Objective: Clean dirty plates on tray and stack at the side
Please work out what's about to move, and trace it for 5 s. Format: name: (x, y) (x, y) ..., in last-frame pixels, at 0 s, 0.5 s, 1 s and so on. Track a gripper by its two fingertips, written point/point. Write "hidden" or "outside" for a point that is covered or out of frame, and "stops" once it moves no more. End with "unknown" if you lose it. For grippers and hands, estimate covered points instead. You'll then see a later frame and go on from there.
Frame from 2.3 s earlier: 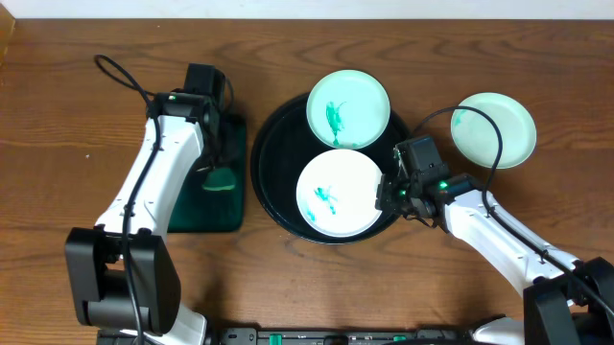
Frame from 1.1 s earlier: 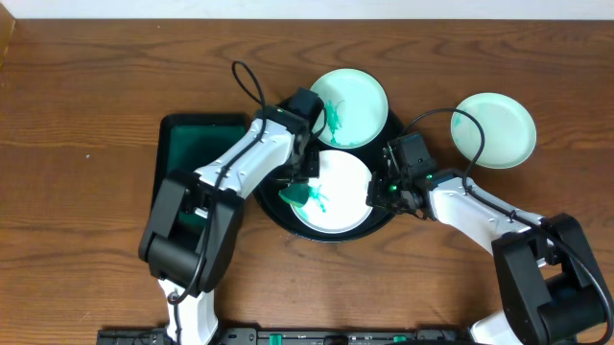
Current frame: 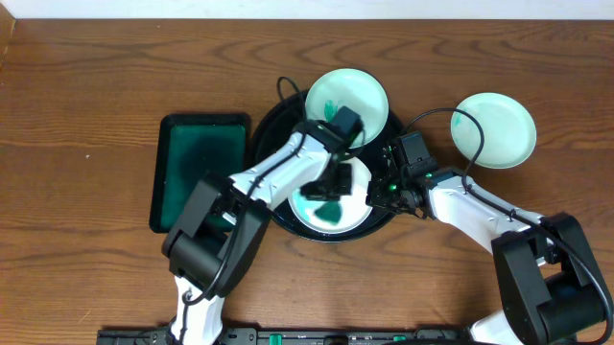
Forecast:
white plate: (330, 192) (327, 192) (327, 191) (327, 191) (327, 192) (326, 194) (324, 195) (322, 196) (333, 194) (353, 177) (366, 157)
mint green plate: (347, 108) (353, 110) (355, 110) (354, 110) (354, 110) (355, 111) (358, 112) stops
green sponge: (328, 211) (307, 207) (308, 197) (336, 202) (342, 208) (317, 203) (296, 174) (276, 146) (269, 145) (266, 181) (269, 182)
robot's left gripper: (329, 198)/(331, 198) (306, 190)/(308, 190) (313, 179)/(315, 178) (346, 175)/(348, 175) (352, 196)/(355, 196) (307, 193)/(309, 194) (284, 181)/(287, 181) (265, 151)/(267, 151) (270, 159)/(273, 160) (267, 164)/(269, 164) (270, 164)/(272, 165)
robot's right gripper: (370, 198)/(370, 198) (366, 201)/(366, 201) (366, 202)/(366, 202) (366, 202)/(366, 202) (367, 203)/(367, 203) (367, 203)/(367, 203) (362, 205)/(362, 205) (362, 206)/(362, 206) (376, 201)/(376, 201) (396, 172)/(396, 172) (403, 141)/(403, 141)

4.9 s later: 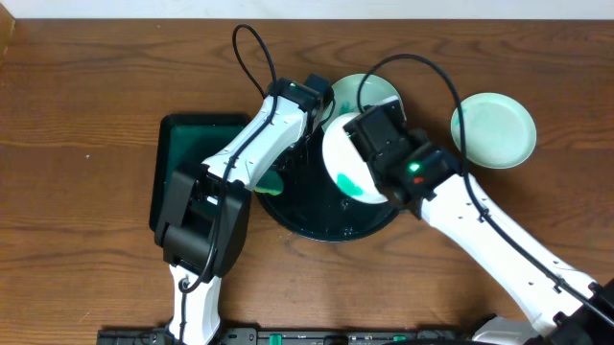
white plate: (365, 158) (369, 153) (374, 148) (379, 147) (385, 147) (388, 149) (391, 150) (428, 140) (496, 139) (496, 141) (493, 135)
robot's right gripper: (402, 146)/(402, 146) (399, 134)/(399, 134) (395, 134)/(395, 134) (397, 132)/(397, 132) (409, 137)/(409, 137) (410, 141)/(410, 141) (424, 148)/(424, 148) (456, 150)/(456, 150) (559, 158)/(559, 158) (529, 167)/(529, 167) (515, 146)/(536, 162)

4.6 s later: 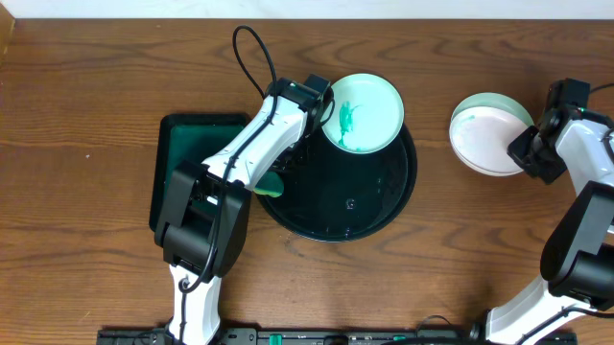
robot's right gripper: (527, 165)/(529, 167) (517, 135)/(536, 148) (440, 118)/(457, 116) (458, 145)/(458, 145) (480, 154)/(480, 154) (475, 158)/(475, 158) (473, 157)/(477, 158) (492, 139)/(492, 139) (496, 151)/(496, 151) (440, 112)/(468, 117) (383, 107)/(408, 104)

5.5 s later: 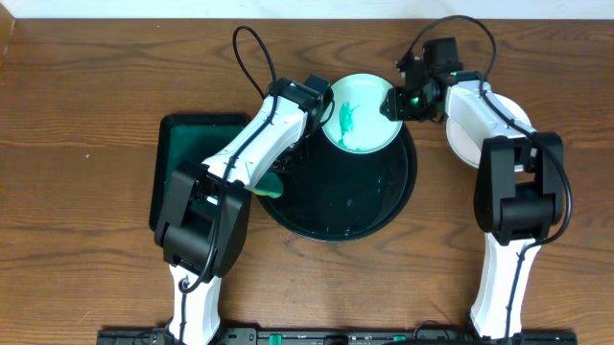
mint green plate: (363, 113) (356, 115) (339, 154) (334, 164) (333, 166) (332, 167) stops
green sponge: (268, 185) (268, 185) (273, 181) (307, 182) (347, 184) (348, 180) (343, 182) (316, 177) (301, 173) (308, 173) (321, 176)
robot's left gripper: (269, 167)/(272, 168) (269, 167)/(272, 168) (272, 165)/(274, 165) (309, 158)/(311, 158) (362, 167)/(365, 168) (357, 165)/(359, 165) (343, 167)/(345, 167) (306, 160)/(309, 161) (294, 157)/(296, 157) (277, 146)/(279, 146) (335, 160)/(338, 160)
robot's right gripper: (383, 109)/(396, 109) (389, 107)/(389, 107) (376, 149)/(376, 149) (369, 165)/(369, 165) stops

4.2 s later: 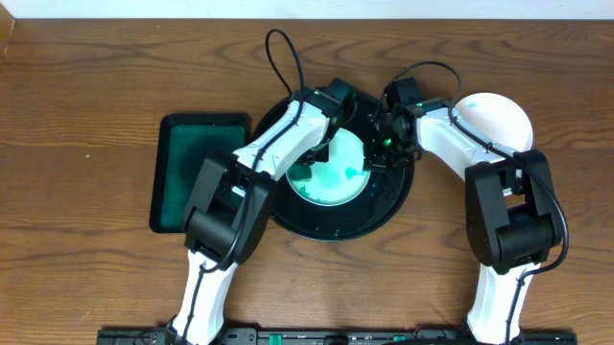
green sponge: (299, 172) (313, 174) (327, 177) (341, 179) (314, 162) (296, 166) (282, 169) (263, 167) (245, 164) (246, 166) (284, 167)
robot's left gripper: (291, 155)/(293, 156) (299, 154)/(301, 154) (344, 158)/(346, 159) (345, 162)/(347, 162) (303, 143)/(305, 142) (289, 152)/(291, 152) (277, 154)/(279, 154) (258, 147)/(260, 147) (243, 146)/(246, 145) (236, 148)/(238, 148) (287, 149)/(289, 149)
robot's right gripper: (366, 168)/(366, 168) (366, 168)/(366, 168) (367, 168)/(367, 168) (367, 169)/(367, 169) (367, 170)/(367, 170) (364, 171)/(364, 171) (359, 172)/(359, 172) (361, 171)/(361, 171) (364, 152)/(364, 152) stops

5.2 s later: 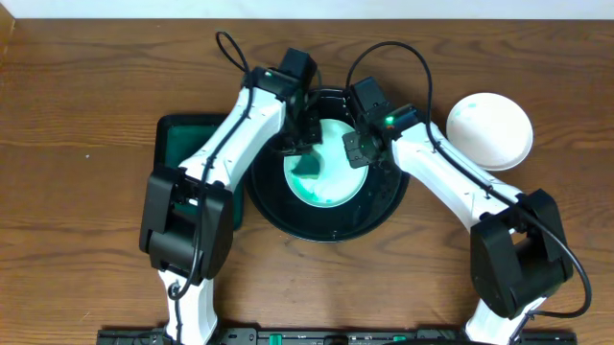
mint green plate: (326, 163) (329, 161) (332, 159) (331, 157) (330, 154) (329, 151) (343, 137) (365, 127) (375, 123) (358, 132) (338, 142)
green sponge: (306, 167) (325, 168) (343, 170) (314, 168) (285, 167) (255, 166) (237, 166) stops
robot's left gripper: (307, 149)/(309, 149) (328, 144)/(331, 143) (343, 154)/(345, 153) (331, 157)/(333, 157) (305, 146)/(307, 146) (251, 146)/(254, 145) (228, 146)/(230, 145) stops
robot's right gripper: (365, 149)/(365, 149) (364, 154)/(364, 154) (372, 155)/(372, 155) (368, 155)/(368, 155) (364, 155)/(364, 155) (368, 138)/(368, 138) (380, 110)/(380, 110) (384, 104)/(384, 104) (386, 101)/(386, 101) (391, 97)/(391, 97) (367, 128)/(367, 128)

